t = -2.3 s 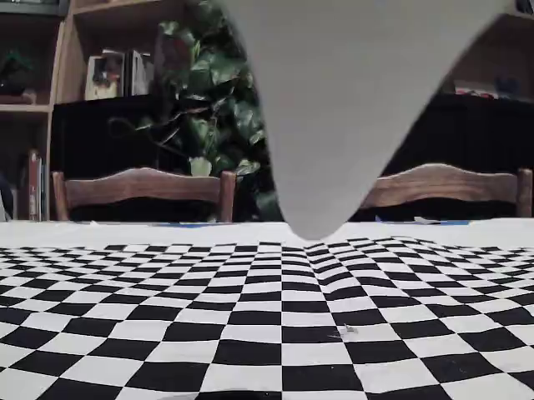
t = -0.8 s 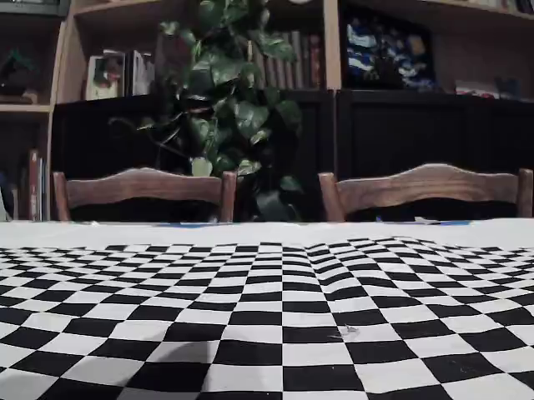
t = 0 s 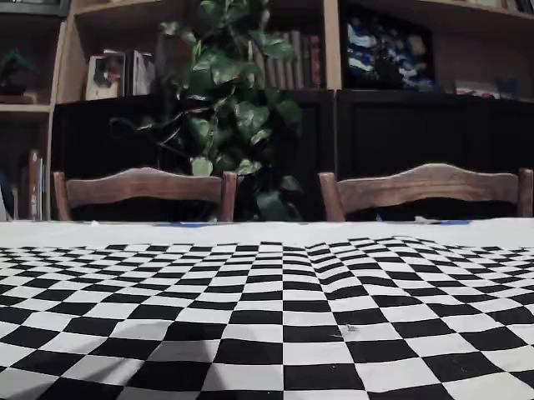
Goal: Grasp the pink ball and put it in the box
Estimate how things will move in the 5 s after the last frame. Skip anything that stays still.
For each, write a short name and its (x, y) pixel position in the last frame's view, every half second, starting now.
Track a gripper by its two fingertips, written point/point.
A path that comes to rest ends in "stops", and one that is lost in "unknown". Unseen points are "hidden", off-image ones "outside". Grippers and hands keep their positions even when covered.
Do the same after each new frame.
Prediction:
pink faceted ball: hidden hidden hidden hidden (496, 250) (417, 252) (358, 253) (299, 254) (250, 255) (245, 255) (241, 255)

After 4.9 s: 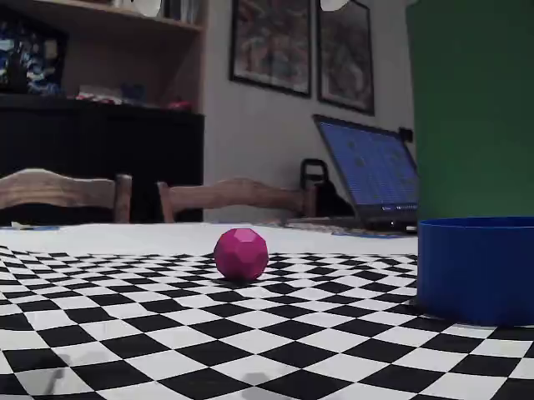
pink faceted ball: (241, 255) (242, 255) (242, 254) (243, 254) (242, 254) (242, 253) (245, 253) (250, 253) (255, 252) stops
white robot gripper: (150, 13)/(328, 8) (156, 39)/(327, 37) (162, 65)/(325, 66) (170, 89)/(323, 93) (181, 110)/(319, 116) (189, 132)/(317, 140) (195, 152)/(315, 162) (199, 171)/(313, 180) (204, 189)/(311, 198) (207, 209)/(311, 222) (210, 218)/(310, 229)

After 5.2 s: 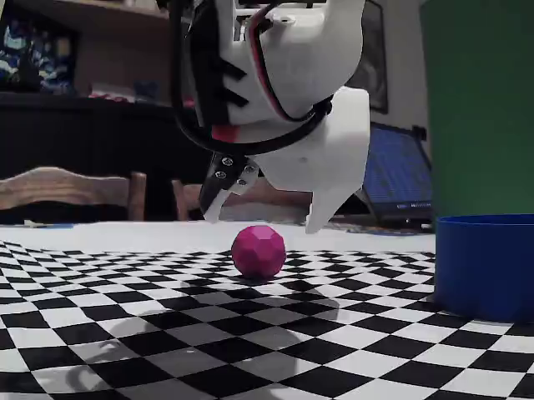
pink faceted ball: (259, 252) (259, 252) (259, 252) (259, 252) (259, 252) (259, 252) (259, 252) (259, 252) (269, 247) (281, 240) (281, 198)
white robot gripper: (211, 221)/(310, 232) (213, 226)/(309, 237) (215, 232)/(309, 243) (216, 239)/(308, 250) (218, 247)/(308, 258) (219, 250)/(307, 260) (219, 252)/(307, 262) (219, 257)/(307, 267) (232, 257)/(308, 265) (249, 255)/(310, 260) (247, 215)/(310, 220)

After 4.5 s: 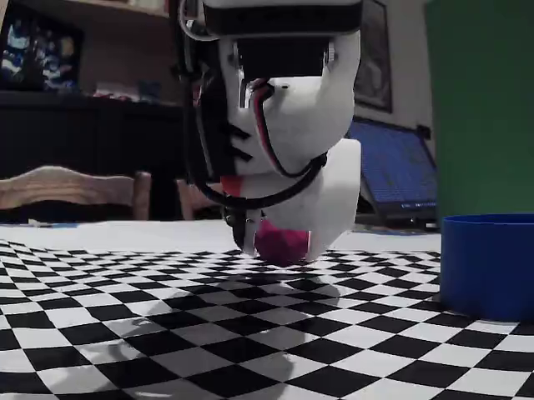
pink faceted ball: (281, 240) (281, 198) (281, 157) (280, 120) (280, 106) (280, 91) (280, 90) (280, 89) (280, 111) (281, 140) (281, 160)
white robot gripper: (249, 255)/(310, 260) (247, 215)/(310, 220) (246, 176)/(311, 181) (245, 142)/(311, 147) (243, 128)/(313, 134) (241, 115)/(314, 121) (241, 115)/(314, 120) (240, 114)/(314, 119) (241, 137)/(315, 141) (241, 165)/(316, 168) (241, 185)/(317, 188)

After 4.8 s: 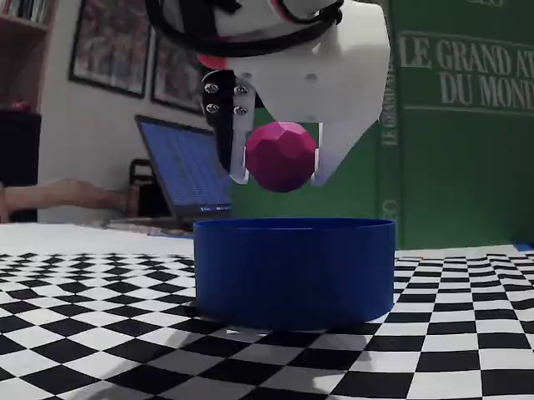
pink faceted ball: (281, 157) (281, 166) (281, 176) (281, 178) (281, 179) (281, 179) hidden hidden hidden hidden hidden
white robot gripper: (241, 182)/(317, 184) (242, 190)/(317, 193) (242, 199)/(316, 202) (242, 201)/(316, 204) (242, 202)/(316, 205) (248, 176)/(315, 179) (264, 108)/(311, 115) (279, 41)/(307, 50) (289, 1)/(305, 12) outside outside

